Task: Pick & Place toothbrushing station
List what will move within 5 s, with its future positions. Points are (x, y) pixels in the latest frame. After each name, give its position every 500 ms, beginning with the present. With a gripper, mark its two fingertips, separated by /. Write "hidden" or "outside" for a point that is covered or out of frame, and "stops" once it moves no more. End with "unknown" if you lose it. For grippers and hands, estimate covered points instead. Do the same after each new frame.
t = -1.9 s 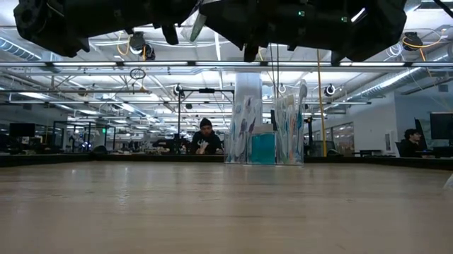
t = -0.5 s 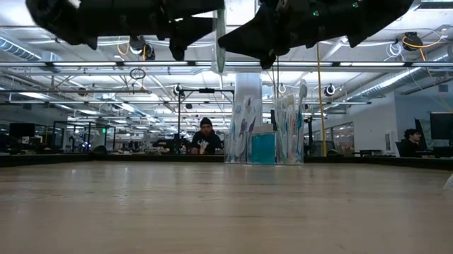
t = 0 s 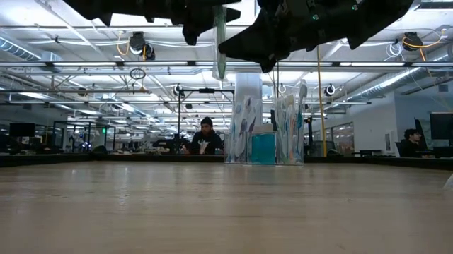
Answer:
wrapped green toothbrush: (219, 42) (221, 44) (219, 49) (220, 62) (227, 90) (226, 111) (223, 119) (223, 120) (223, 121) stops
robot's left gripper: (240, 13)/outside (238, 16)/(239, 15) (232, 37)/(233, 36) (229, 45)/(230, 44) (236, 80)/(236, 80) (236, 103)/(236, 103) (232, 118)/(234, 118) (227, 127)/(230, 127) (227, 123)/(230, 124) (226, 127)/(229, 127) (225, 125)/(228, 126)
robot's right gripper: (220, 51)/(220, 51) (221, 54)/(221, 55) (243, 79)/(245, 81) (286, 81)/(288, 86) (296, 91)/(296, 97) stops

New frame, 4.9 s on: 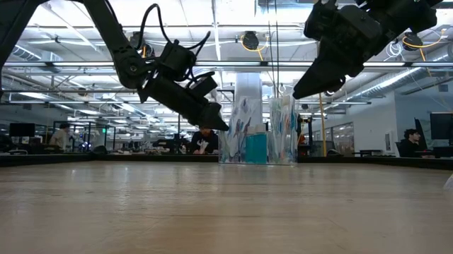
wrapped green toothbrush: (221, 123) (220, 121) (219, 119) (218, 117) (218, 114) (218, 120) (220, 125) stops
robot's left gripper: (226, 127)/(229, 128) (225, 112)/(227, 112) (221, 115)/(225, 114) (222, 113)/(228, 111) (227, 109)/(227, 108) (227, 116)/(228, 115) (224, 126)/(228, 125) (216, 121)/(222, 121) (193, 87)/(198, 82) (186, 65)/(187, 58) (195, 76)/(195, 70)
robot's right gripper: (296, 90)/(295, 95) (291, 88)/(290, 92) (280, 79)/(280, 84) (273, 78)/(274, 81) (273, 79)/(273, 82) (273, 79)/(273, 82) (273, 80)/(274, 83) (273, 80)/(274, 83) (272, 79)/(273, 82) (272, 68)/(273, 74) (272, 39)/(274, 47)

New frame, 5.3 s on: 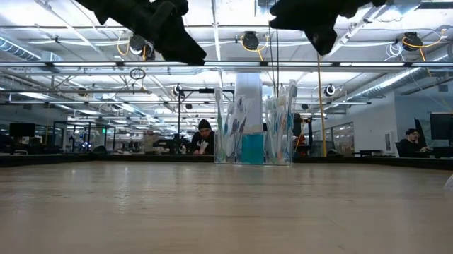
wrapped blue toothbrush: (450, 182) (450, 182) (450, 182) (451, 182) (451, 179) (451, 177) (444, 175) (431, 172) (417, 168) (356, 134) (272, 85)
robot's left gripper: (204, 63)/(205, 56) (207, 59)/(207, 53) (207, 59)/(208, 52) (207, 59)/(207, 52) (205, 61)/(205, 54) (205, 60)/(205, 52) (205, 61)/(204, 53) (205, 61)/(204, 53) (206, 59)/(206, 50) (201, 33)/(197, 20) (188, 25)/(180, 12)
robot's right gripper: (272, 16)/(272, 25) outside/(366, 25) outside outside outside outside outside outside outside (321, 112)/(321, 113) (232, 55)/(232, 55)

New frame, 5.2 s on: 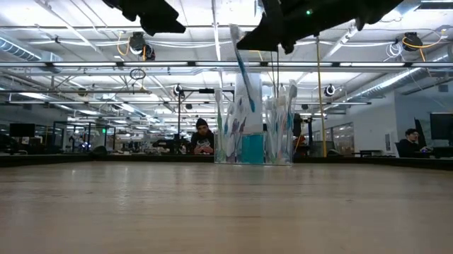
wrapped blue toothbrush: (243, 68) (264, 73) (282, 92) (284, 113) (283, 120) (281, 123) stops
robot's left gripper: (185, 30)/(177, 16) (170, 52)/(163, 40) (167, 51)/(160, 40) (180, 36)/(174, 27) (182, 42)/(178, 35) (180, 45)/(176, 39) (153, 27)/(148, 16) (115, 9)/outside (98, 30)/(88, 19) (99, 35)/(86, 25) (115, 48)/(103, 42)
robot's right gripper: (237, 47)/(237, 47) (259, 55)/(259, 55) (282, 73)/(282, 73) (285, 94)/(285, 94) (287, 108)/(287, 108) (281, 96)/(286, 95) (290, 37)/(295, 38) outside/(331, 4) outside outside (395, 12)/(383, 19)

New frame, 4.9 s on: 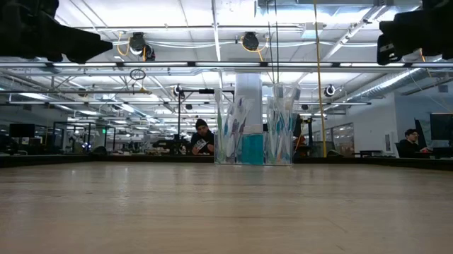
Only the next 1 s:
robot's left gripper: (113, 46)/(99, 39) (117, 52)/(106, 45) (117, 62)/(105, 55)
robot's right gripper: (397, 13)/(384, 20) (388, 36)/(377, 40) (373, 57)/(365, 60)

